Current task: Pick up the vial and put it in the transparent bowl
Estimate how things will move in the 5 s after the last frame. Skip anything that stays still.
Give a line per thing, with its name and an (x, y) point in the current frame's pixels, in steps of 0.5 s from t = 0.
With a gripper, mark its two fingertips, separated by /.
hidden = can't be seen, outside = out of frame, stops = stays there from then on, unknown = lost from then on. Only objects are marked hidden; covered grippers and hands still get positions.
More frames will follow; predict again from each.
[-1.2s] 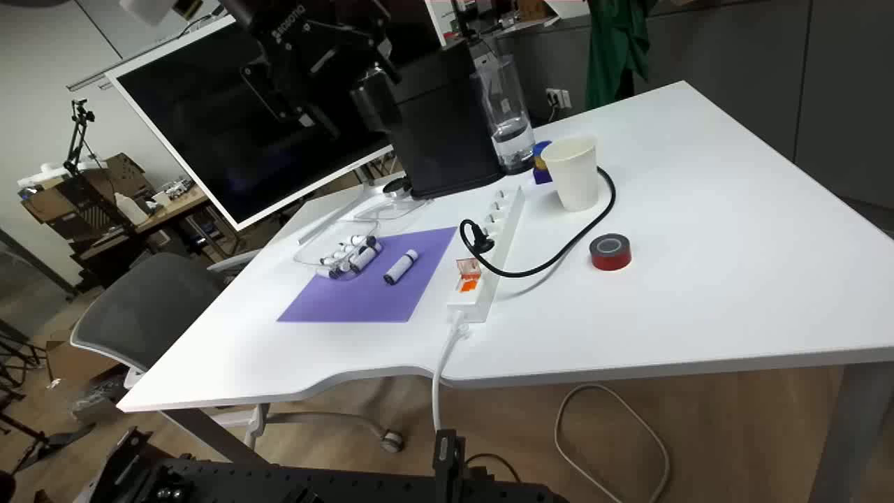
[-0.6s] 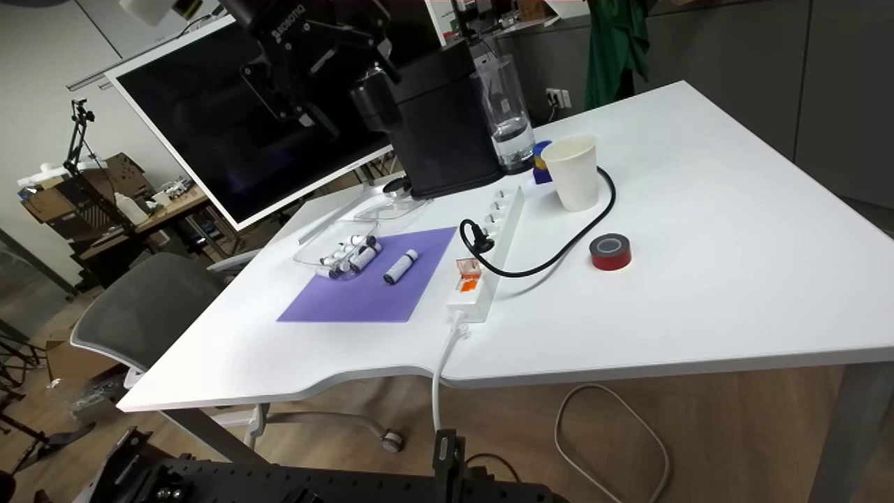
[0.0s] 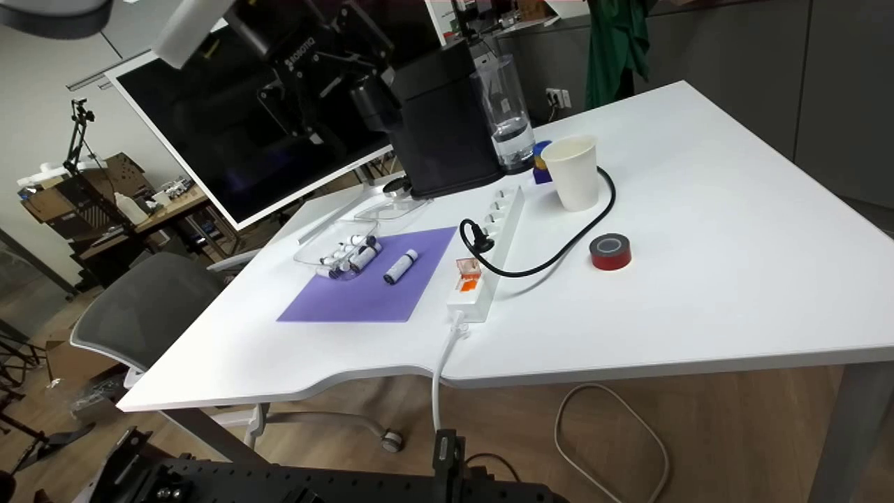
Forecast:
white vial with dark cap: (401, 267) (401, 267) (401, 267) (401, 267) (401, 267) (401, 268) (404, 261) (401, 248) (373, 220) (356, 222) (350, 235)
gripper: (401, 106)/(348, 150) (423, 176)/(380, 197) (425, 222)/(387, 229) (414, 244)/(377, 247) (416, 259)/(379, 262) (417, 269)/(391, 270) (411, 270)/(401, 270) (411, 248)/(400, 250) (374, 215)/(364, 219) (364, 219)/(354, 223) (363, 230)/(346, 236)

